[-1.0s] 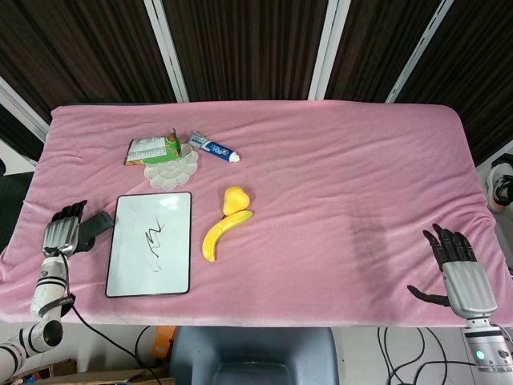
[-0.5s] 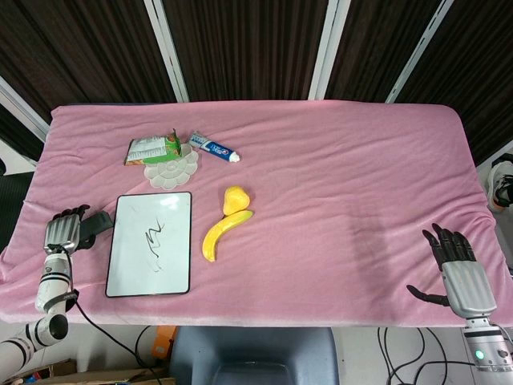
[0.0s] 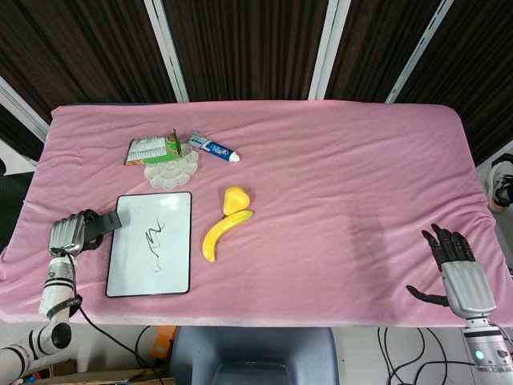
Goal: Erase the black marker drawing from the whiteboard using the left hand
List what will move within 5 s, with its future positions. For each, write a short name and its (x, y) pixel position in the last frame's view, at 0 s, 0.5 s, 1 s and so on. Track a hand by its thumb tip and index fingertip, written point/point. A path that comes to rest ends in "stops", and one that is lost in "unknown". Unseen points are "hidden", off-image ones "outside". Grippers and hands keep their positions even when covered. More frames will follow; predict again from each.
black whiteboard eraser: (101, 226) (134, 257) (145, 269) (148, 259) (146, 244) (143, 228) (144, 220) (154, 228) (151, 244) (117, 232) (98, 228)
left robot hand: (100, 237)/(96, 217) (131, 269)/(132, 247) (140, 279)/(143, 257) (145, 270)/(147, 249) (142, 255)/(143, 233) (139, 240)/(138, 218) (141, 232)/(139, 210) (152, 239)/(152, 218) (148, 255)/(149, 232) (114, 244)/(112, 221) (95, 239)/(93, 214)

